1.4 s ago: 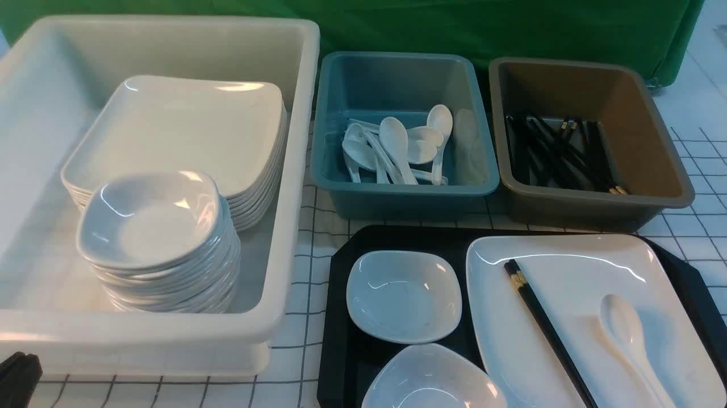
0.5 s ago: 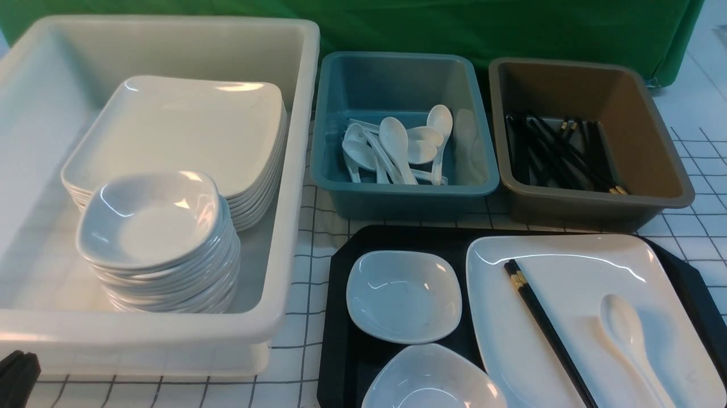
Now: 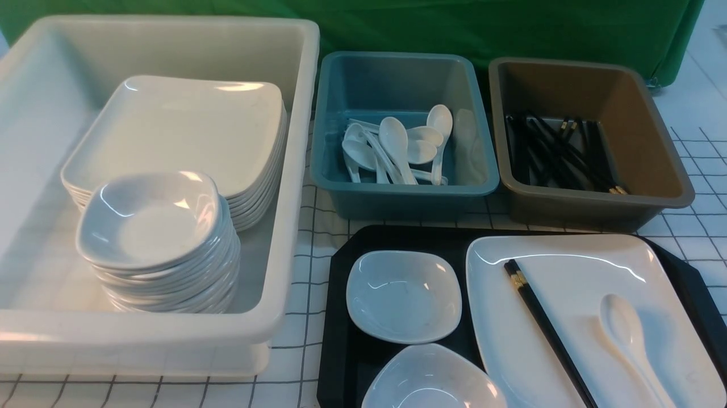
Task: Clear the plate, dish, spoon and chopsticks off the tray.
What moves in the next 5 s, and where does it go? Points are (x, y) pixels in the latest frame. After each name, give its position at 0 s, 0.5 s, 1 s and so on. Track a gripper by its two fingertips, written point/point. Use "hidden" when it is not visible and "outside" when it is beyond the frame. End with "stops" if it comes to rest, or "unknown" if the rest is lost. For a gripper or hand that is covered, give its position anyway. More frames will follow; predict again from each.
white spoon: (636, 349) (636, 349) (636, 349) (636, 349) (580, 254) (524, 158) (468, 62) (433, 118) (412, 151) stops
black chopsticks: (552, 335) (552, 335) (552, 335) (552, 335) (552, 335) (552, 335) (552, 335) (552, 335) (555, 336) (562, 337) (570, 338)
robot's left gripper: outside outside (89, 217)/(91, 217) (329, 314)/(329, 314) (401, 357)/(401, 357) (441, 268)/(442, 268) (335, 104)/(336, 105) (321, 137)/(322, 137) (377, 228)/(378, 229) (393, 256)/(393, 257) (394, 255)/(394, 255)
robot's right gripper: outside outside outside (657, 369)/(682, 364) (635, 385)/(651, 381) (616, 311)/(628, 308) (463, 90)/(473, 89) (424, 96)/(452, 96) (556, 172)/(570, 167) (530, 298)/(568, 283) (516, 298)/(538, 289)

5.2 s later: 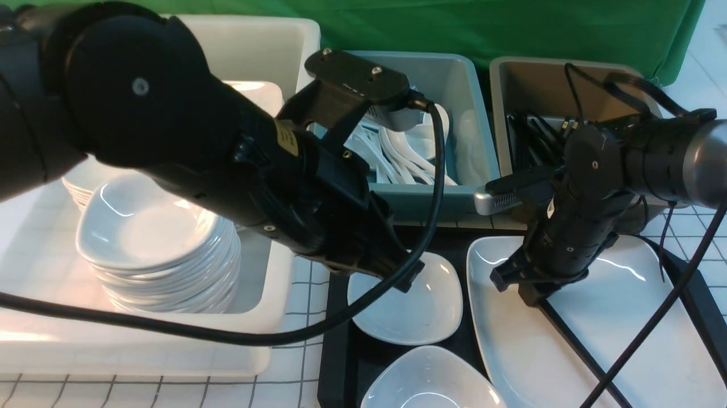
black chopsticks: (573, 339) (589, 247) (605, 155) (589, 119) (549, 148) stops
small white dish: (434, 388) (434, 388) (434, 388) (434, 388) (434, 388) (434, 388) (434, 389) (436, 386) (360, 270) (229, 126) (195, 163)
robot's left gripper: (394, 254)/(395, 255) (421, 175)/(422, 176) (444, 44)/(445, 45) (444, 107)/(445, 107) (424, 266)/(425, 267) (397, 346)/(415, 365) (382, 369)/(412, 402) (393, 385)/(404, 396) (401, 268)/(403, 269) (82, 117)/(84, 116) (74, 201)/(92, 192)
robot's right gripper: (525, 298)/(535, 294) (547, 188)/(557, 184) outside (594, 64)/(616, 60) (685, 75)/(687, 75) (676, 275)/(676, 274) (671, 327)/(671, 326) (667, 321)/(667, 321) (672, 194)/(672, 193) (495, 151)/(495, 150) (454, 165)/(454, 164)

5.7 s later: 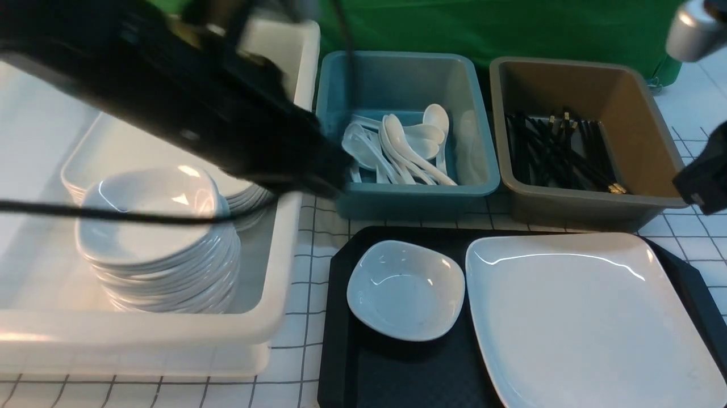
small white dish: (406, 290) (412, 254) (418, 217) (353, 164) (86, 92) (139, 198) (143, 209) stops
white square plate: (592, 329) (592, 329) (592, 329) (592, 329) (592, 329) (592, 329) (592, 329) (592, 329) (592, 329) (594, 332) (571, 311)
robot's left gripper: (336, 182)/(338, 183) (439, 307)/(460, 339) (434, 322)/(441, 336) (456, 130)/(458, 132) (118, 103)/(121, 104) (166, 176)/(183, 185) (220, 62)/(277, 71) (508, 244)/(518, 247) (449, 255)/(497, 272) (484, 262)/(502, 266) (503, 206)/(505, 207)
robot's right gripper: (684, 190)/(685, 190) outside (708, 252)/(709, 252) outside (449, 154)/(449, 153) (445, 169)/(445, 168) (691, 53)/(692, 52) outside outside outside outside

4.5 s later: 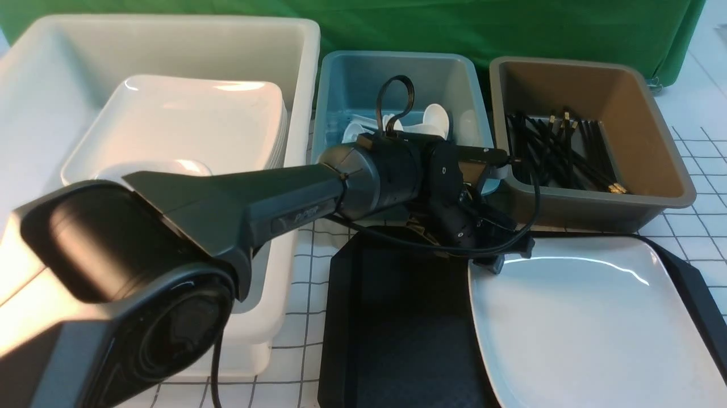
white square plate: (594, 332) (571, 311) (508, 160) (372, 132) (236, 104) (158, 94) (166, 112) (173, 134) stops
robot's left gripper: (484, 262)/(502, 266) (503, 206)/(505, 207) (442, 4)/(444, 5) outside outside (35, 78)/(37, 75) (37, 135)/(73, 112) (66, 130)/(101, 114) (249, 61)/(249, 61) (66, 275)/(66, 275) (121, 305)/(122, 306)
robot's right gripper: outside outside outside (562, 47)/(562, 47) (424, 69)/(425, 69) (430, 80)/(430, 80) (431, 83)/(431, 82) (448, 74)/(449, 73) outside outside outside

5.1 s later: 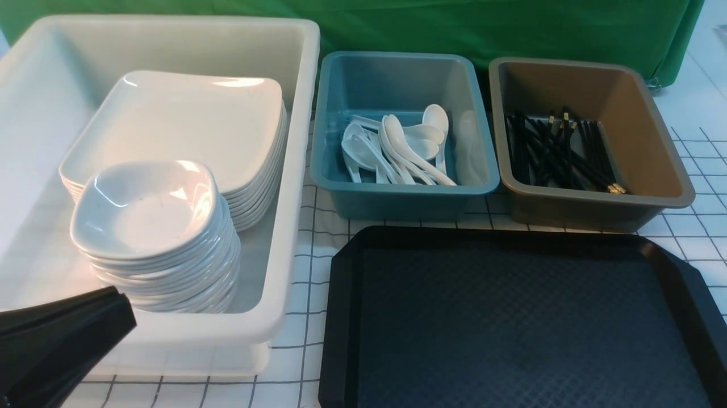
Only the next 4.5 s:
robot's left gripper: (121, 305)/(122, 306) (111, 293)/(112, 294) outside (11, 361)/(12, 361) stops

